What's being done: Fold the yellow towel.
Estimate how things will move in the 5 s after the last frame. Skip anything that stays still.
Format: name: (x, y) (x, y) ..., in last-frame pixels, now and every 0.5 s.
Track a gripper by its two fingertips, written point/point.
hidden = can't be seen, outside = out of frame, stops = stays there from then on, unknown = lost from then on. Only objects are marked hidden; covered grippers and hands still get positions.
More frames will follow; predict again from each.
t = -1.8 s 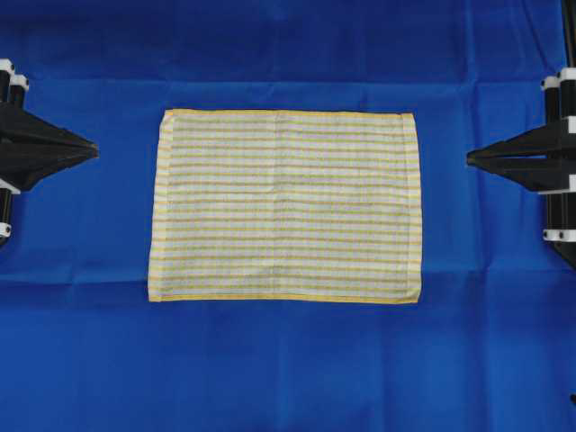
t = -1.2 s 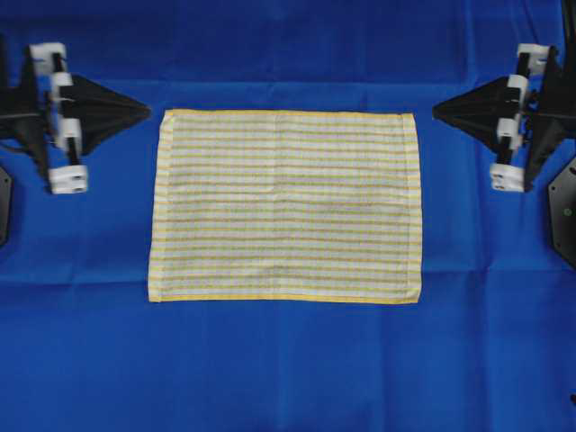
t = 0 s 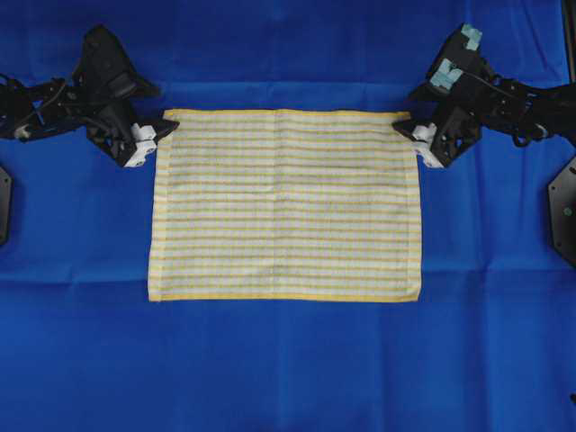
yellow checked towel: (286, 206) (286, 197) (286, 196) (286, 196) (287, 216) (286, 236) (285, 242) stops
robot's left gripper: (161, 92)/(182, 128) (174, 111)/(177, 116) (175, 105)/(178, 111) (175, 112)/(177, 118) (177, 166)/(179, 172) (170, 246)/(169, 253) (167, 257)/(166, 264) (168, 249)/(166, 275) (175, 200)/(178, 246) (181, 165)/(189, 208) (176, 173)/(185, 213)
robot's right gripper: (396, 131)/(421, 100) (400, 118)/(405, 111) (402, 108)/(407, 101) (402, 114)/(408, 106) (405, 164)/(408, 156) (408, 225)/(410, 216) (411, 248)/(412, 238) (408, 270)/(412, 228) (403, 248)/(411, 198) (405, 216)/(421, 172) (406, 217)/(422, 176)

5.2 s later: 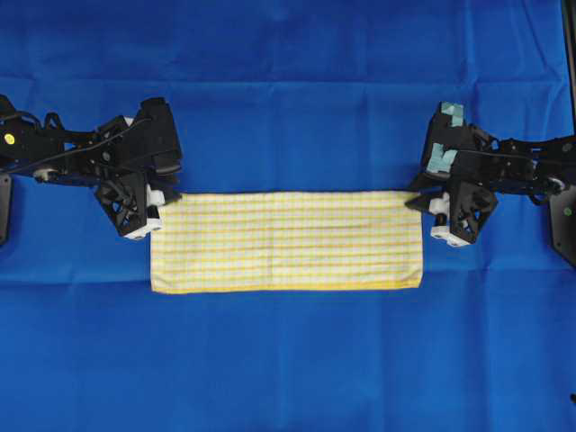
yellow checked towel: (286, 241) (287, 233) (289, 205) (284, 185) (299, 169) (324, 159) (338, 157) (327, 168) (306, 180) (293, 185) (280, 190)
robot's left gripper: (177, 185)/(181, 203) (173, 194)/(173, 198) (175, 181)/(175, 185) (183, 232)/(183, 237) (264, 262)/(264, 267) (341, 277)/(341, 282) (380, 284)/(380, 289) (344, 286)/(344, 291) (287, 299)/(287, 303) (270, 292)/(269, 297) (266, 273)/(265, 313)
robot's right gripper: (411, 209)/(420, 186) (413, 189)/(416, 182) (414, 159)/(417, 152) (393, 115)/(397, 107) (344, 55)/(349, 47) (336, 20)/(341, 12) (338, 20)/(342, 12) (328, 26)/(333, 18) (282, 44)/(286, 37) (276, 60)/(280, 52) (263, 84)/(285, 39)

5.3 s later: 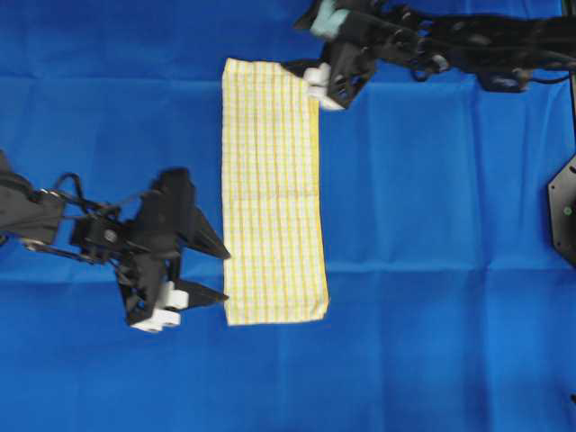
yellow checked towel: (273, 193) (273, 193) (273, 193) (273, 193) (273, 191) (273, 183) (273, 178) (273, 178) (274, 188) (273, 213) (273, 231)
robot's left gripper: (234, 257)/(232, 304) (215, 150)/(224, 195) (214, 102)/(231, 153) (218, 57)/(244, 100) (228, 52)/(253, 87) (250, 60)/(253, 65) (256, 51)/(259, 55) (251, 52)/(254, 56) (250, 82)/(253, 87) (247, 164)/(248, 170) (242, 240)/(242, 246)
robot's right gripper: (282, 69)/(304, 25) (337, 83)/(362, 42) (327, 86)/(354, 42) (308, 84)/(337, 47) (300, 87)/(330, 55) (309, 74)/(314, 69) (313, 68)/(319, 63) (321, 59)/(326, 53) (320, 81)/(325, 75) (319, 152)/(322, 145) (319, 227)/(321, 219)

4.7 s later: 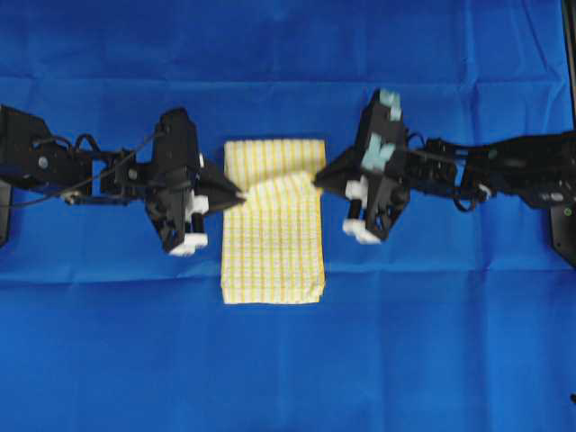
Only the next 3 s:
yellow checked towel: (273, 222) (273, 236) stops
robot's left gripper: (247, 196)/(248, 202) (243, 261)/(243, 268) (239, 266)/(239, 272) (241, 266)/(240, 277) (230, 248)/(227, 290) (171, 226)/(162, 272) (114, 205)/(101, 252)
robot's right gripper: (317, 186)/(320, 179) (320, 240)/(322, 232) (318, 256)/(320, 248) (317, 263)/(319, 252) (326, 288)/(329, 233) (413, 266)/(406, 206) (466, 244)/(459, 187)

